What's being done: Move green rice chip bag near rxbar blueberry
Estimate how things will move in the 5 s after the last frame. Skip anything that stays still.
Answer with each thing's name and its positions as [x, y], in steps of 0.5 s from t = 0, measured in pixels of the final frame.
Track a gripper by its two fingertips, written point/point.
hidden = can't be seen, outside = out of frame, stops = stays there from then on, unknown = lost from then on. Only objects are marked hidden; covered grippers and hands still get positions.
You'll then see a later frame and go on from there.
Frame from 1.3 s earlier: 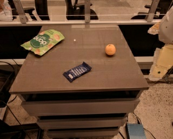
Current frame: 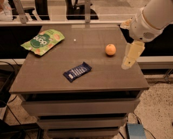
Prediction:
robot gripper: [125, 67]/[121, 26] [107, 60]/[105, 21] [99, 57]/[99, 20] [94, 55]/[96, 20] [84, 51]/[89, 21] [76, 49]/[82, 22] [67, 47]/[72, 22] [59, 46]/[63, 22] [52, 47]/[58, 25] [51, 45]/[56, 27] [50, 43]/[53, 30]

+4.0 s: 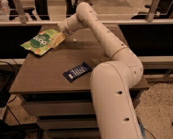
green rice chip bag: [44, 42] [42, 42] [41, 41] [42, 41] [48, 41] [54, 43] [61, 49] [66, 55] [68, 59] [69, 63] [68, 63]
dark blue rxbar: [77, 72] [77, 72] [77, 72] [77, 72] [77, 72] [77, 72] [77, 72] [77, 72] [78, 73] [78, 74] [79, 75]
robot gripper: [52, 47]/[58, 25] [51, 45]/[56, 27] [50, 43]/[53, 30] [52, 41]/[54, 31] [58, 41]/[61, 31] [65, 43]/[67, 32] [71, 49]/[74, 39] [76, 55]/[80, 44] [79, 60]/[83, 48] [80, 63]/[84, 52] [79, 64]/[84, 53]

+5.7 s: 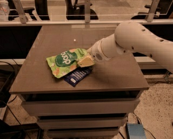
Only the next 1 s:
robot gripper: [78, 64]/[84, 53] [78, 70]/[88, 50] [79, 72]/[93, 51]

